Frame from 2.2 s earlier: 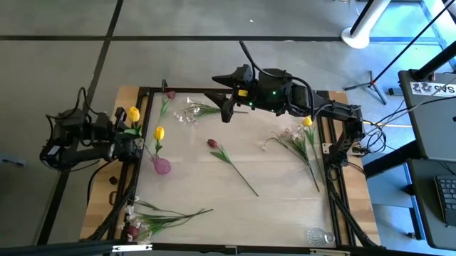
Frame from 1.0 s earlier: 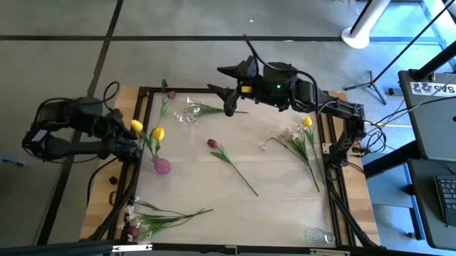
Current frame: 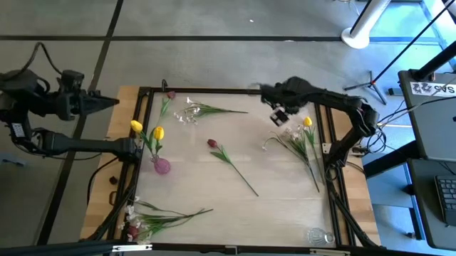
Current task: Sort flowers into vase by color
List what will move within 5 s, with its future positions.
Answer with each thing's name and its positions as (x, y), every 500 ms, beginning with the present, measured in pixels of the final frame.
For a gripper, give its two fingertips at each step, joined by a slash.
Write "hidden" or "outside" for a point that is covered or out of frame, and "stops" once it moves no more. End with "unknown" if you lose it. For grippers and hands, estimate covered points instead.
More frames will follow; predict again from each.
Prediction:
yellow tulip: (312, 144) (312, 144) (306, 139) (292, 126) (278, 113) (247, 104) (219, 107) (208, 113) (206, 114) (199, 116) (162, 123)
robot's left gripper: (121, 102)/(117, 104) (123, 96)/(121, 99) (123, 96)/(121, 99) (119, 92)/(116, 96) (117, 85)/(114, 91) (161, 87)/(161, 97) (186, 91)/(186, 101) (206, 104)/(204, 115) (212, 105)/(211, 112) (205, 108)/(205, 108) (147, 106)/(147, 106)
robot's right gripper: (287, 116)/(298, 107) (306, 136)/(314, 132) (309, 143)/(315, 140) (303, 142)/(304, 142) (283, 119)/(283, 119) (240, 98)/(240, 98) (214, 112)/(214, 112) (208, 117)/(208, 117) (207, 117)/(207, 117) (206, 120)/(208, 113) (217, 112)/(221, 96)

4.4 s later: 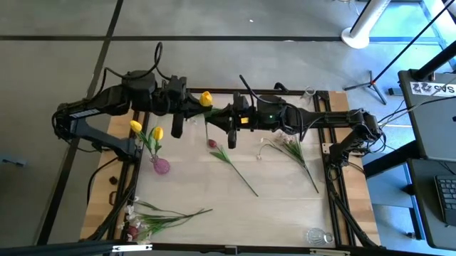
yellow tulip: (206, 114) (170, 121) (133, 128) (135, 131) (137, 134) (140, 137) (143, 142) stops
robot's left gripper: (210, 108)/(210, 108) (154, 103)/(154, 103) (133, 124)/(133, 124) (122, 129)/(122, 129) (130, 128)/(130, 128) (138, 132)/(138, 132) (142, 136)/(140, 140) (146, 142)/(144, 149) (144, 130)/(143, 136) (142, 137)/(145, 142) (146, 129)/(148, 136)
robot's right gripper: (206, 118)/(207, 115) (216, 113)/(220, 98) (219, 103)/(226, 88) (220, 97)/(229, 84) (221, 96)/(230, 83) (222, 95)/(231, 83) (221, 96)/(231, 84) (222, 103)/(232, 89) (224, 123)/(232, 109) (226, 137)/(232, 123) (222, 142)/(227, 128)

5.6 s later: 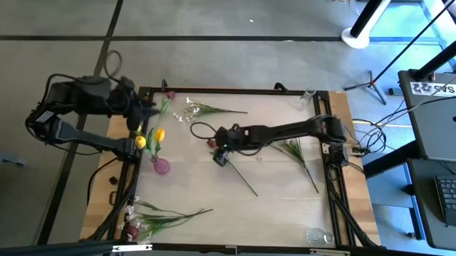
dark red tulip: (229, 162) (229, 164) (233, 114) (286, 64) (309, 51) (277, 76) (267, 122) (256, 167) stops
white blossom sprig: (292, 151) (292, 151) (292, 151) (292, 151) (292, 151) (292, 151) (292, 151) (292, 151) (292, 151) (292, 151) (284, 127)
robot's left gripper: (157, 105)/(161, 112) (162, 72)/(164, 78) (153, 67)/(153, 75) (139, 71)/(138, 79) (143, 65)/(145, 76) (150, 63)/(154, 77) (151, 64)/(155, 78) (153, 70)/(155, 84) (155, 73)/(157, 87) (154, 74)/(154, 88) (153, 74)/(153, 88)
robot's right gripper: (215, 150)/(222, 139) (219, 153)/(222, 149) (221, 118)/(221, 118) (282, 49)/(282, 49) (310, 34)/(310, 34) (274, 62)/(274, 62) (249, 130)/(249, 130) (244, 156)/(246, 154) (276, 155)/(287, 148) (288, 153)/(299, 149) (282, 137)/(283, 137)

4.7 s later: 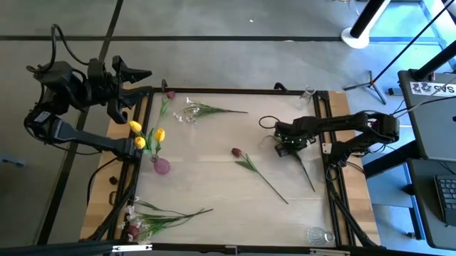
white blossom sprig: (292, 150) (278, 112) (312, 53) (318, 53) (314, 64) (308, 73) (303, 81) (305, 78) stops
robot's left gripper: (153, 74)/(153, 88) (153, 74)/(153, 88) (153, 75)/(153, 86) (153, 74)/(153, 85) (152, 74)/(152, 85) (153, 78)/(151, 90) (150, 67)/(152, 79) (148, 62)/(152, 73) (152, 66)/(157, 75) (150, 64)/(156, 73) (151, 68)/(156, 76)
robot's right gripper: (289, 150)/(295, 147) (277, 110)/(278, 110) (312, 54)/(313, 54) (318, 55)/(319, 55) (311, 65)/(317, 64) (307, 79)/(317, 76) (307, 82)/(317, 81) (306, 96)/(316, 93) (291, 90)/(297, 84) (247, 91)/(251, 82) (205, 115)/(208, 106)

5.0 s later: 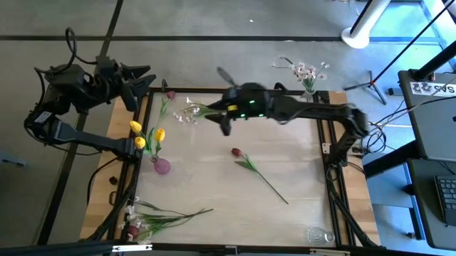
white blossom sprig: (204, 111) (204, 111) (204, 111) (218, 121) (232, 132) (243, 138) (245, 138) (243, 137) (243, 104) (278, 68) (323, 49)
robot's left gripper: (151, 68)/(156, 76) (151, 68)/(156, 76) (151, 68)/(156, 77) (151, 68)/(156, 77) (151, 68)/(156, 77) (151, 68)/(156, 77) (151, 68)/(156, 77) (151, 68)/(156, 77) (151, 67)/(156, 76) (150, 66)/(155, 75) (165, 71)/(171, 80)
robot's right gripper: (205, 115)/(208, 106) (214, 118)/(218, 110) (241, 114)/(244, 108) (246, 117)/(246, 116) (273, 138)/(273, 138) (286, 149)/(287, 146) (249, 144)/(249, 135) (247, 143)/(247, 137) (228, 117)/(228, 117) (285, 55)/(286, 54) (321, 54)/(322, 54)

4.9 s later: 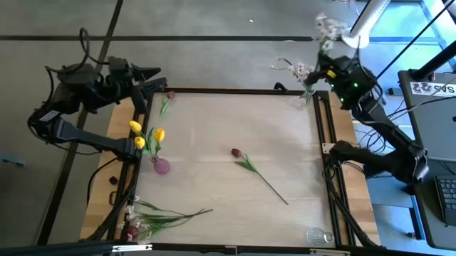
white blossom sprig: (324, 47) (320, 60) (319, 65) (317, 71) (316, 77) (311, 82) stops
robot's left gripper: (161, 70)/(166, 79) (171, 67)/(176, 76) (166, 59)/(170, 67) (166, 59)/(171, 67) (167, 63)/(172, 72) (169, 74)/(175, 83) (171, 100)/(175, 108) (164, 176)/(151, 186) (138, 215)/(139, 226) (137, 223)/(142, 235) (146, 213)/(151, 223)
robot's right gripper: (320, 53)/(320, 53) (318, 60)/(319, 60) (315, 67)/(315, 67) (312, 71)/(314, 70) (308, 76)/(318, 72) (310, 88)/(323, 81) (311, 77)/(323, 69) (301, 68)/(306, 61) (295, 80)/(298, 71) (295, 129)/(294, 116) (298, 153)/(296, 139)

